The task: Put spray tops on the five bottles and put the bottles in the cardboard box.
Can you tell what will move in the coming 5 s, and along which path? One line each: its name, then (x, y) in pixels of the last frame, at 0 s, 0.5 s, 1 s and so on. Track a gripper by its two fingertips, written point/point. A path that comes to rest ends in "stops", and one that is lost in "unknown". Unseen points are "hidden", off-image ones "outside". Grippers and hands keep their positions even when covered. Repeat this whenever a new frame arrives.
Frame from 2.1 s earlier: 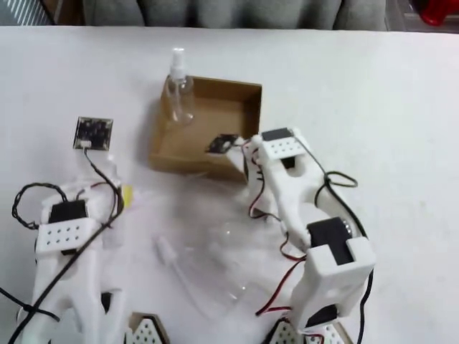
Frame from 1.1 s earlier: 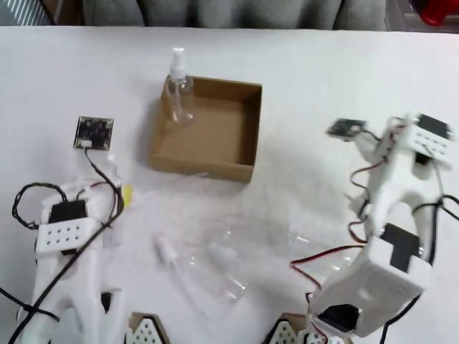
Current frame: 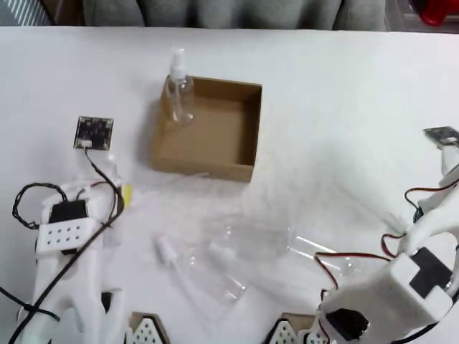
white spray top with tube: (392, 219) (393, 220) (398, 221) (408, 216) (417, 192) (415, 189) (407, 185) (396, 183) (412, 166) (370, 158) (327, 149)
clear plastic bottle: (110, 201) (110, 201) (110, 201) (110, 201) (110, 201) (110, 201) (110, 201) (111, 200) (111, 200) (103, 196) (95, 192)
left gripper: (93, 188)/(130, 185) (94, 188)/(131, 187) (94, 188)/(131, 187) (95, 188)/(131, 187) (95, 188)/(131, 187) (95, 188)/(131, 187) (95, 187)/(131, 185) (97, 186)/(133, 185) (97, 186)/(133, 185) (88, 182)/(124, 178) (80, 178)/(115, 172)
right gripper: (403, 235)/(412, 224) (403, 238)/(417, 223) (403, 239)/(423, 222) (415, 231)/(427, 218) (427, 207)/(437, 194) (427, 203)/(436, 191) (419, 200)/(428, 188) (412, 193)/(419, 180) (425, 173)/(432, 159) (376, 170)/(387, 160) (327, 168)/(342, 161)

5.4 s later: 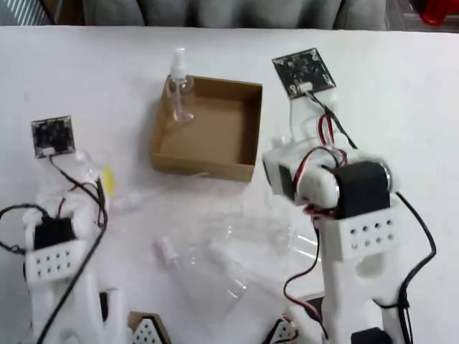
white spray top with tube: (293, 142) (289, 160) (272, 132) (252, 93) (215, 74) (188, 81) (176, 91) (171, 104) (165, 118) (166, 137) (166, 146)
clear plastic bottle: (89, 189) (109, 178) (134, 182) (159, 190) (166, 186) stops
left gripper: (73, 174)/(108, 167) (96, 153)/(141, 153) (124, 153)/(167, 158) (153, 158)/(192, 168) (156, 157)/(195, 163) (155, 155)/(194, 162) (155, 155)/(192, 166) stops
right gripper: (288, 166)/(306, 162) (278, 164)/(300, 157) (261, 128)/(287, 121) (244, 82)/(273, 78) (208, 57)/(235, 50) (179, 66)/(205, 56) (164, 75)/(191, 62) (158, 91)/(183, 77) (152, 107)/(175, 92) (155, 119)/(182, 99) (163, 98)/(181, 86)

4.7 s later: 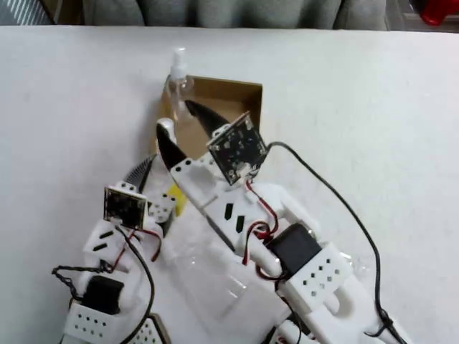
white spray top with tube: (166, 145) (166, 147) (166, 150) (165, 150) (156, 147) (138, 136) (141, 112) (162, 100) (183, 116) (180, 125) (177, 134)
clear plastic bottle: (165, 185) (165, 185) (165, 186) (165, 185) (159, 181) (148, 168) (151, 148) (172, 140) (192, 154) (193, 156) (193, 158)
left gripper: (155, 155)/(192, 166) (155, 155)/(192, 166) (155, 156)/(192, 168) (154, 156)/(193, 164) (144, 153)/(184, 159) (129, 145)/(171, 145) (132, 125)/(175, 126) (151, 108)/(198, 115) (172, 122)/(219, 132) (170, 128)/(218, 137) (168, 134)/(217, 142)
right gripper: (158, 123)/(186, 101) (167, 82)/(179, 75) (174, 118)/(183, 113) (214, 112)/(221, 106) (240, 149)/(248, 144) (214, 174)/(220, 171) (188, 186)/(194, 183) (186, 185)/(192, 182) (187, 187)/(193, 184) (188, 186)/(194, 182) (190, 184)/(196, 181)

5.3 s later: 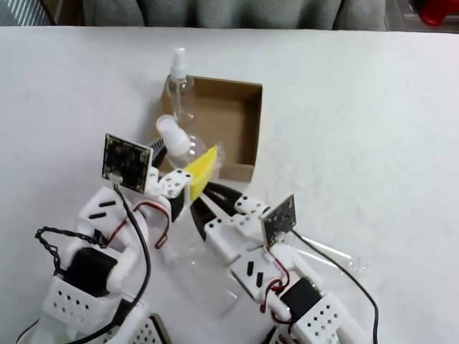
white spray top with tube: (176, 140) (158, 109) (150, 90) (157, 91) (162, 92) (168, 93) (173, 94) (174, 90) stops
clear plastic bottle: (194, 159) (175, 128) (166, 109) (171, 111) (173, 114) (176, 117) stops
left gripper: (166, 138)/(217, 145) (151, 109)/(194, 109) (145, 92)/(182, 89) (151, 94)/(186, 92) (155, 97)/(189, 95) (158, 99)/(191, 98) (163, 99)/(196, 99) (166, 97)/(199, 99) (166, 97)/(199, 99) (164, 97)/(199, 99) (160, 98)/(203, 100)

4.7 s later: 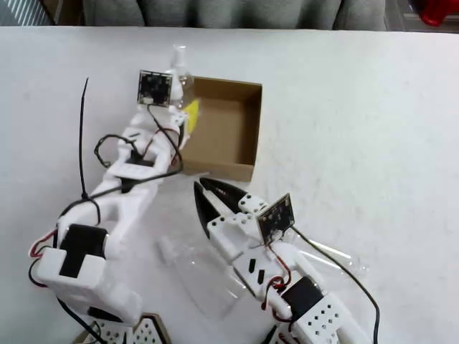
left gripper: (164, 97)/(199, 99) (157, 98)/(207, 101) (154, 102)/(206, 106) (142, 112)/(197, 119) (120, 131)/(178, 139) (74, 173)/(134, 174) (44, 191)/(97, 177) (42, 195)/(98, 187) (44, 188)/(98, 188) stops
right gripper: (195, 181)/(200, 178) (195, 181)/(200, 178) (195, 181)/(200, 178) (202, 177)/(207, 174) (210, 171)/(216, 169) (213, 179)/(218, 176) (221, 199)/(227, 196) (222, 215)/(229, 209) (204, 254)/(218, 235) (195, 272)/(209, 242) (193, 269)/(207, 242)

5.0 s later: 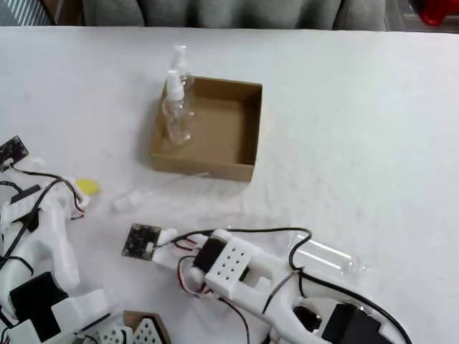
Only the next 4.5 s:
clear plastic bottle: (208, 272) (200, 266) (191, 259) (186, 255) stops
left gripper: (44, 187)/(99, 188) (44, 187)/(99, 188) (42, 187)/(97, 186) (30, 190)/(85, 184) (13, 196)/(65, 187) (7, 203)/(54, 189) (1, 210)/(42, 191) (1, 212)/(42, 193) stops
right gripper: (193, 269)/(207, 242) (184, 258)/(202, 232) (173, 245)/(194, 220) (161, 231)/(182, 204) (154, 227)/(172, 196) (144, 237)/(158, 200) (135, 246)/(143, 203) (125, 233)/(131, 190) (124, 224)/(131, 185) (125, 218)/(132, 182)

